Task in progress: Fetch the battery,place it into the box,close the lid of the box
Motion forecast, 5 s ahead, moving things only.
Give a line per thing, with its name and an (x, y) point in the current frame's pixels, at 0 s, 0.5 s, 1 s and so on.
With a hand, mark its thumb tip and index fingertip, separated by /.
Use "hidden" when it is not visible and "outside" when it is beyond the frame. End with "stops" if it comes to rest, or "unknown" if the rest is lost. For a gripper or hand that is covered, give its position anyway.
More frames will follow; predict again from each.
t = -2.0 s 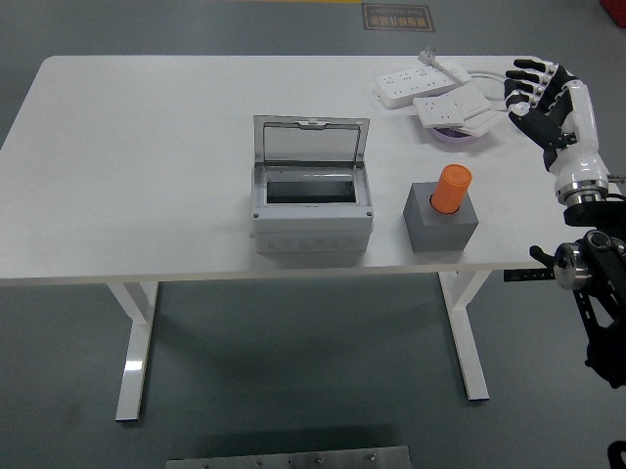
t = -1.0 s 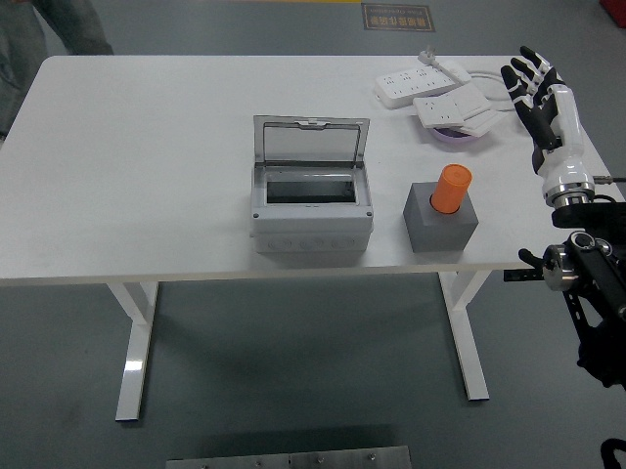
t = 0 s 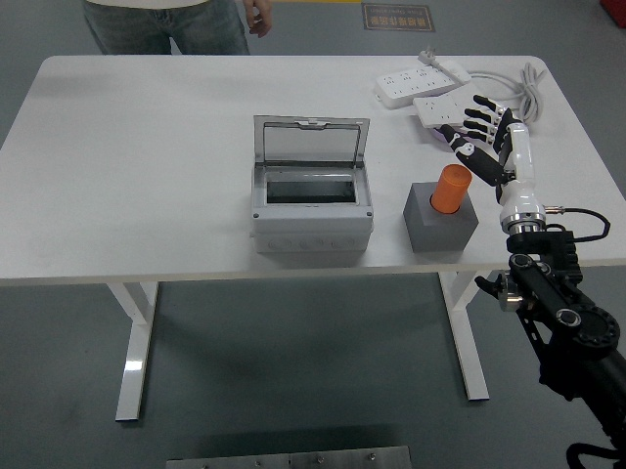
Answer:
black and white robot hand: (442, 127)/(474, 98) (438, 144)/(467, 115) (442, 148)/(470, 122) (442, 145)/(468, 122) (446, 149)/(468, 129) (432, 155)/(454, 136) (414, 162)/(435, 143) (415, 173)/(432, 150) (421, 177)/(432, 153) (422, 176)/(429, 152) (427, 178)/(425, 160)
human hand on the right: (250, 25)/(259, 35) (351, 55)/(360, 60) (339, 53)/(349, 57) (333, 52)/(343, 56) (319, 50)/(329, 55) (311, 52)/(323, 56) stops

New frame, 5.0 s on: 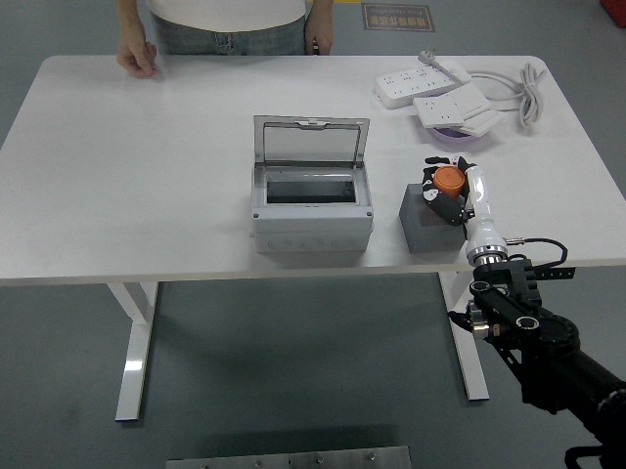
orange cylindrical battery: (445, 191) (446, 192) (445, 194) (443, 181) (440, 151) (416, 132) (379, 133) (352, 144) (343, 152) (322, 156) (316, 166)
black and white robot hand: (427, 178)/(425, 160) (429, 179)/(426, 161) (428, 178)/(424, 166) (424, 163)/(420, 151) (415, 136)/(409, 124) (387, 129)/(378, 116) (352, 145)/(341, 129) (327, 157)/(317, 142) (318, 165)/(309, 150) (297, 168)/(288, 153) (291, 177)/(282, 161)
human hand on the left: (154, 67)/(147, 75) (154, 67)/(147, 75) (154, 67)/(148, 75) (155, 68)/(148, 75) (155, 68)/(148, 75) (157, 62)/(151, 69) (171, 36)/(166, 45) (186, 12)/(180, 22) outside outside outside
human hand on the right: (309, 52)/(320, 57) (308, 52)/(320, 57) (300, 46)/(310, 53) (307, 63)/(317, 73) (316, 83)/(325, 99) (298, 103)/(301, 126) (292, 120)/(281, 153) (293, 122)/(279, 157) (287, 119)/(279, 157) stops

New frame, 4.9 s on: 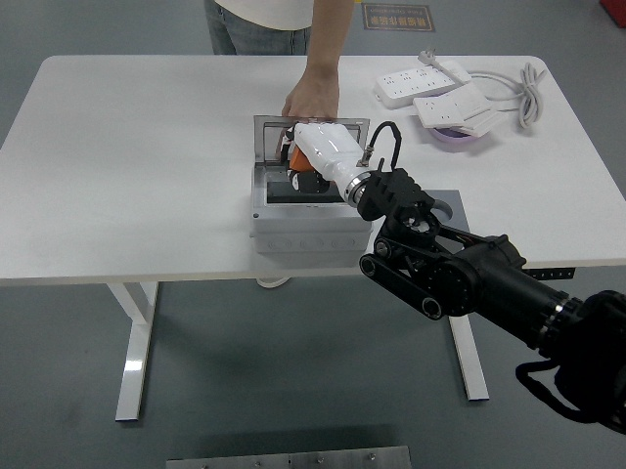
orange cylindrical battery: (317, 164) (313, 171) (307, 182) (308, 178) (310, 169) (311, 165) (311, 167) (320, 189) hidden hidden hidden
black and white robot hand: (291, 175)/(283, 159) (288, 183)/(280, 169) (282, 195)/(275, 181) (282, 191)/(275, 178) (284, 182)/(276, 169) (283, 176)/(275, 164) (283, 177)/(272, 159) (270, 181)/(270, 157) (258, 179)/(263, 155) (272, 149)/(280, 124) (293, 127)/(307, 104)

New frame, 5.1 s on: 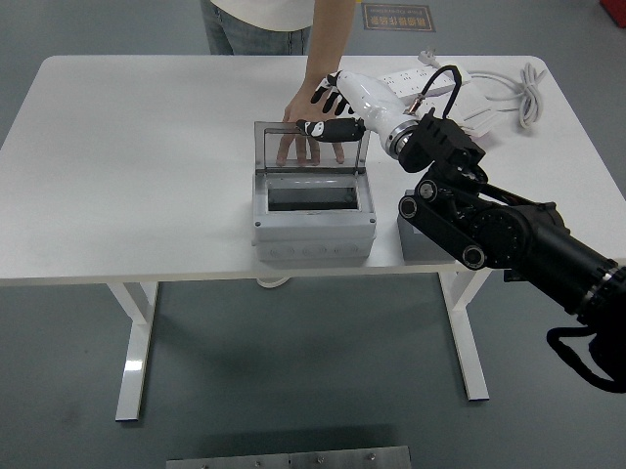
transparent hinged box lid: (311, 148) (311, 148) (311, 148) (311, 153) (312, 161) (312, 162) (312, 166) (312, 185) stops
black and white robot hand: (297, 123)/(313, 101) (278, 119)/(304, 93) (265, 135)/(294, 104) (265, 141)/(293, 111) (268, 143)/(296, 119) (268, 145)/(298, 123) (271, 149)/(301, 133) (276, 157)/(306, 143) (288, 145)/(318, 133) (341, 106)/(362, 100) (431, 70)/(429, 74)
human hand on the right: (285, 122)/(280, 164) (285, 122)/(280, 164) (284, 124)/(280, 164) (283, 125)/(280, 163) (282, 127)/(280, 162) (282, 127)/(280, 162) (282, 127)/(280, 160) (282, 127)/(280, 161) (283, 129)/(280, 162) (142, 83)/(133, 91) outside

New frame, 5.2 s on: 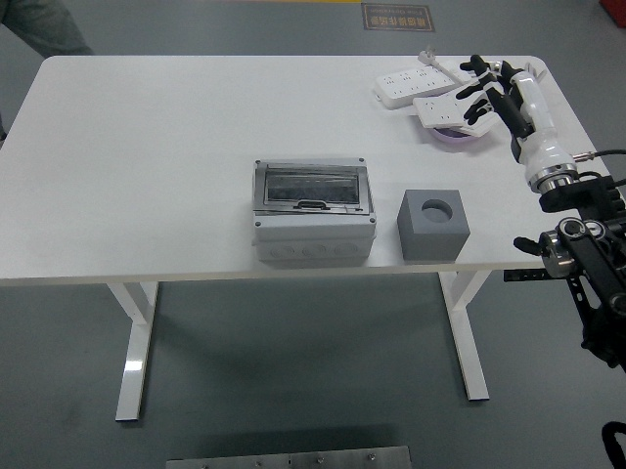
black and white robot hand: (474, 58)/(461, 66) (539, 49)/(518, 57) (553, 61)/(550, 50) (541, 79)/(549, 55) (524, 89)/(532, 67) (509, 93)/(530, 69) (513, 85)/(569, 49) (526, 72)/(569, 46) (528, 67)/(562, 44) (534, 63)/(559, 44) (535, 62)/(554, 46)

